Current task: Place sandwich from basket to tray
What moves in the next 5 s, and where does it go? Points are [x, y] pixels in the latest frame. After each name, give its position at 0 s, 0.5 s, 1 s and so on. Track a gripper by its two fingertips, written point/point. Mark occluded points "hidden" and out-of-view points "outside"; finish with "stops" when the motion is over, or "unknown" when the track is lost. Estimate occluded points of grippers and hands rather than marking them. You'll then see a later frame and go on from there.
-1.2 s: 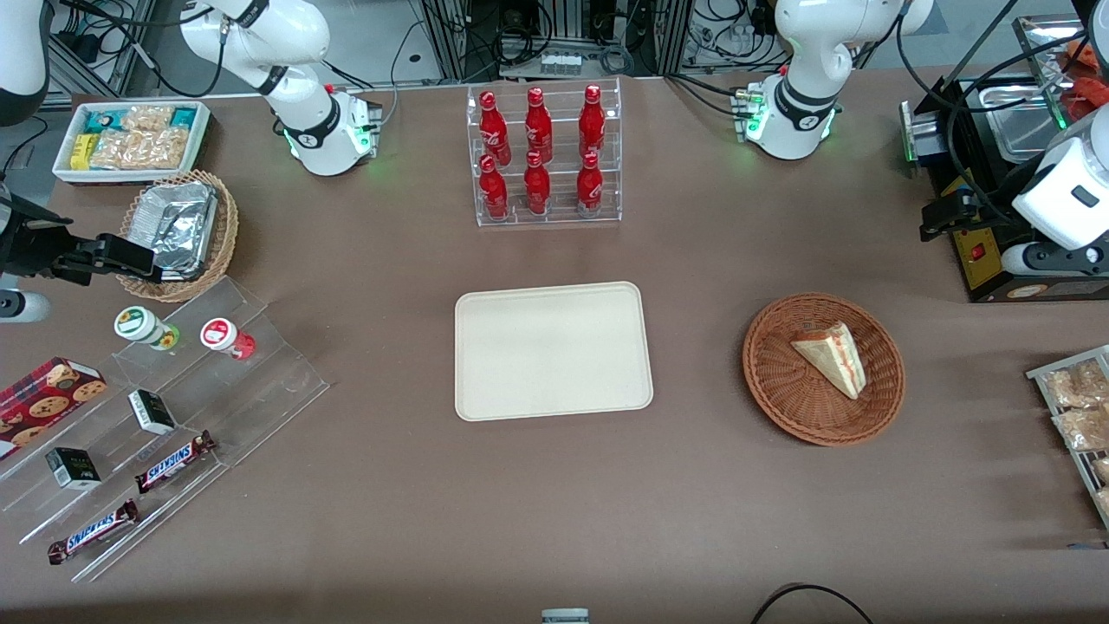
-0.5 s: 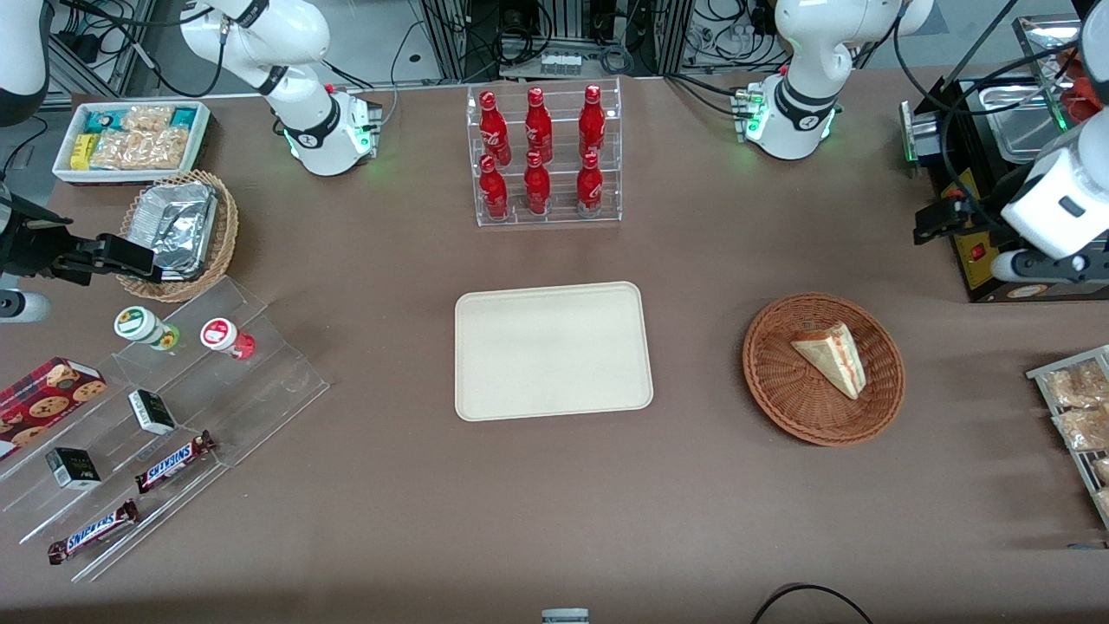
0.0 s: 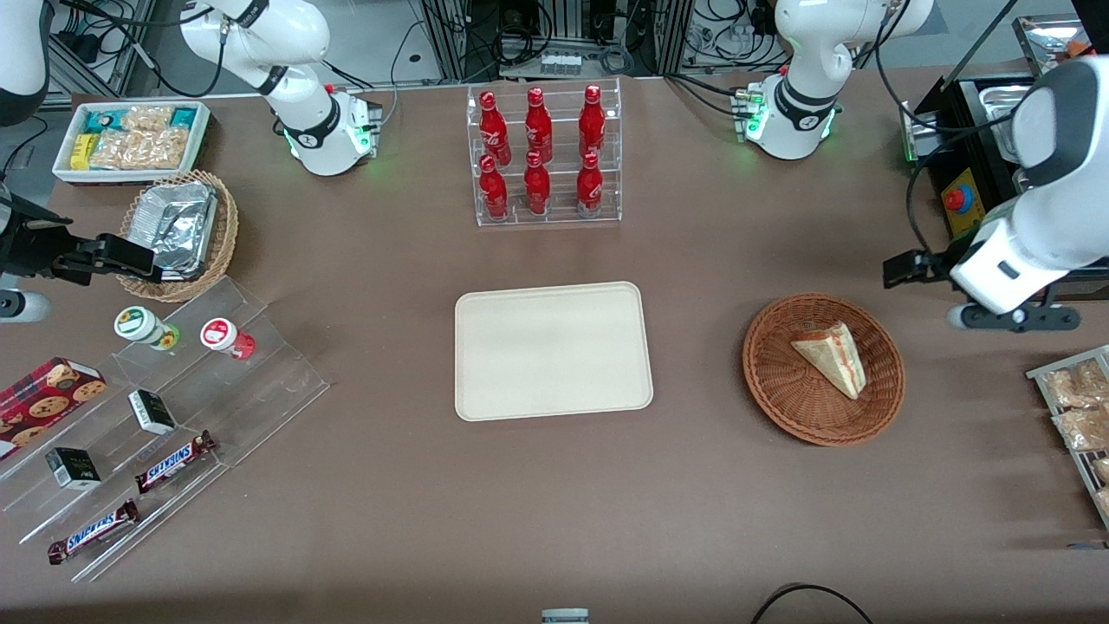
triangular sandwich: [834, 357] [834, 357] [834, 357] [834, 357] [834, 357] [834, 357] [834, 357] [835, 356] [828, 358] [772, 361] [681, 361]
gripper: [888, 283]/[950, 284] [863, 319]/[919, 318] [846, 334]/[897, 326] [839, 352]/[876, 325] [833, 354]/[866, 323] [826, 359]/[858, 329] [819, 362]/[850, 332] [825, 351]/[839, 338] [830, 344]/[837, 338] [780, 343]/[788, 340] [674, 338]/[683, 336]

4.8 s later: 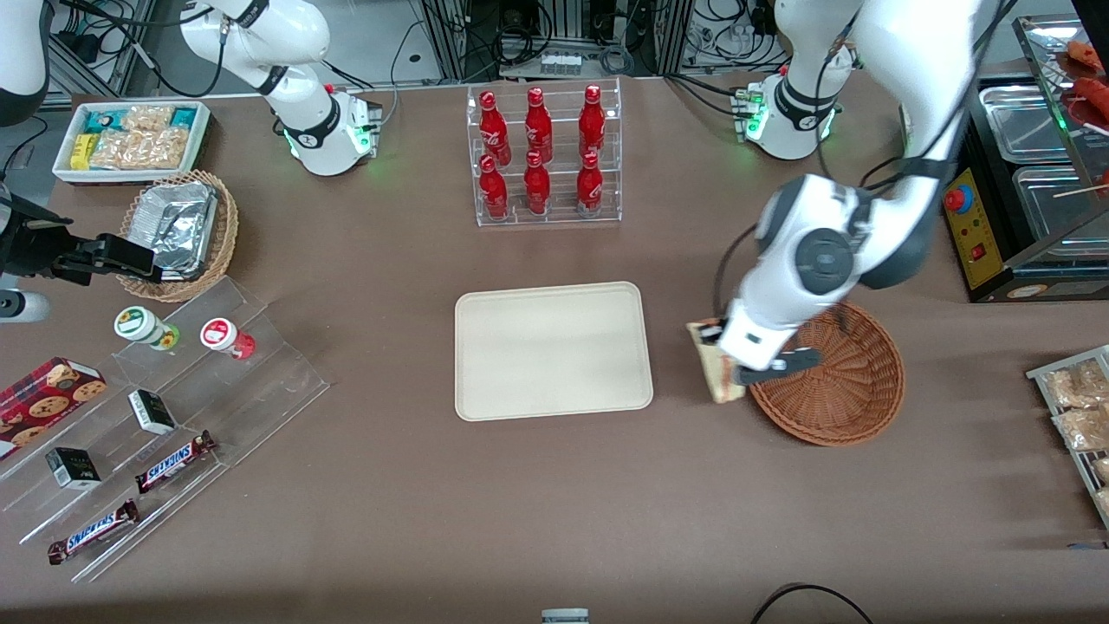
triangular sandwich: [717, 361] [630, 360] [597, 359] [565, 357] stops
gripper: [719, 341]/[727, 339] [627, 338]/[635, 337] [579, 338]/[587, 337] [559, 339]/[567, 338] [559, 341]/[566, 340] [553, 343]/[569, 340] [532, 347]/[578, 338] [540, 344]/[589, 335] [606, 340]/[663, 334] [720, 345]/[781, 345] [796, 333]/[859, 335]

